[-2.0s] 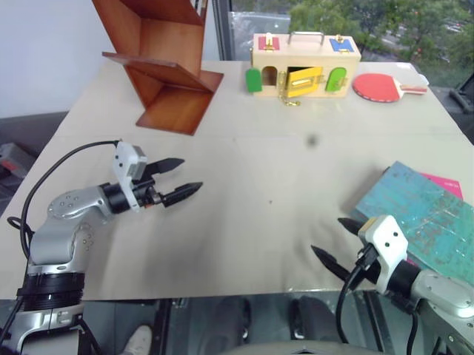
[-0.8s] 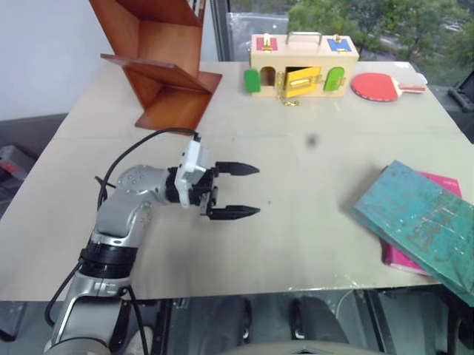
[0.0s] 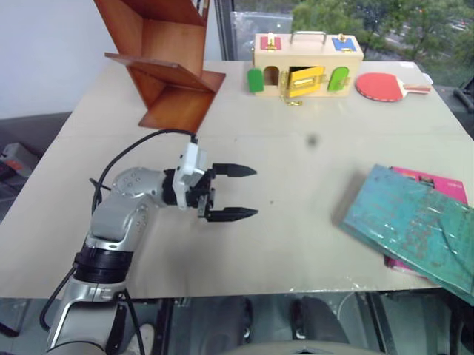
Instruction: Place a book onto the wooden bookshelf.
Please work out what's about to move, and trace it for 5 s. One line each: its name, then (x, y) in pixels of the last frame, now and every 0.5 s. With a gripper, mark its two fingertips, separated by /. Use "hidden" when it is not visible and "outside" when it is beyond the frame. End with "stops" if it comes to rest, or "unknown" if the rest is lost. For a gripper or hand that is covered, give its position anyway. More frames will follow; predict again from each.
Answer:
teal book: (420, 229) (401, 228) (350, 222) (329, 220) (329, 218) (331, 211) (333, 203) (330, 200) (320, 198) stops
pink book: (428, 223) (418, 220) (373, 211) (350, 206) (350, 207) (352, 207) (356, 209) stops
left gripper: (257, 172)/(258, 212) (256, 172)/(258, 210) (250, 189)/(248, 231) (241, 192)/(238, 234) (242, 190)/(239, 232) (242, 189)/(241, 229) (247, 196)/(246, 238) (249, 199)/(247, 240) (247, 199)/(246, 237) (244, 202)/(244, 237) (234, 204)/(235, 240)
right gripper: outside outside (406, 212)/(407, 209) (402, 195)/(404, 192) (405, 185)/(406, 182) (336, 186)/(337, 183) (373, 187)/(374, 184) (393, 215)/(394, 212) (373, 246)/(374, 243) (348, 201)/(351, 196) (315, 168)/(317, 163)

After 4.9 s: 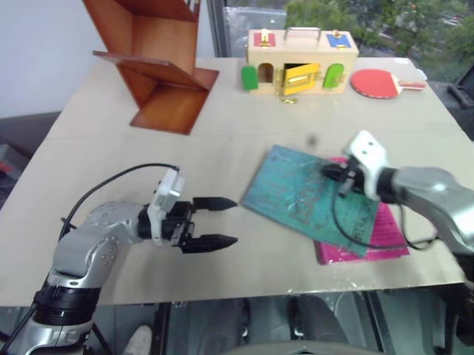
teal book: (316, 198) (316, 198) (309, 211) (316, 211) (324, 207) (333, 203) (333, 203) (336, 204) (336, 202) (299, 151) (292, 85)
left gripper: (238, 204)/(238, 239) (221, 206)/(225, 246) (225, 196)/(232, 235) (243, 209)/(245, 246) (267, 195)/(276, 228) (267, 183)/(277, 211) (287, 207)/(294, 205) (302, 206)/(310, 199) (303, 202)/(309, 195) (271, 159)/(275, 153) (255, 102)/(261, 104)
right gripper: (321, 172)/(323, 167) (294, 152)/(295, 149) (318, 163)/(320, 160) (345, 158)/(347, 154) (373, 169)/(374, 165) (379, 229)/(407, 206) (358, 262)/(385, 223) (350, 250)/(379, 211) (344, 241)/(374, 204) (337, 225)/(365, 189) (329, 209)/(353, 174)

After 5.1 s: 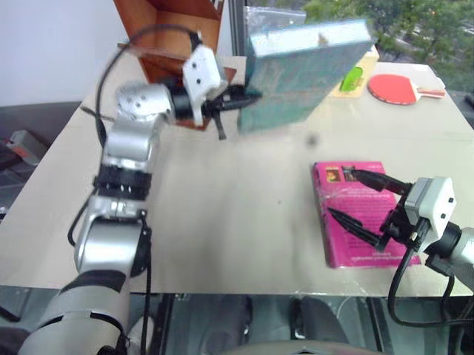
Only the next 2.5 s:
teal book: (298, 74) (211, 24) (163, 37) (159, 41) (154, 42) (167, 47)
left gripper: (256, 92)/(262, 96) (207, 18)/(207, 27) (161, 6)/(160, 18) (150, 9)/(148, 24) (216, 36)/(234, 89) (215, 160)/(238, 177)
right gripper: (327, 207)/(351, 172) (320, 197)/(343, 161) (313, 121)/(350, 81) (303, 109)/(340, 71) (311, 108)/(347, 67) (386, 205)/(416, 184)

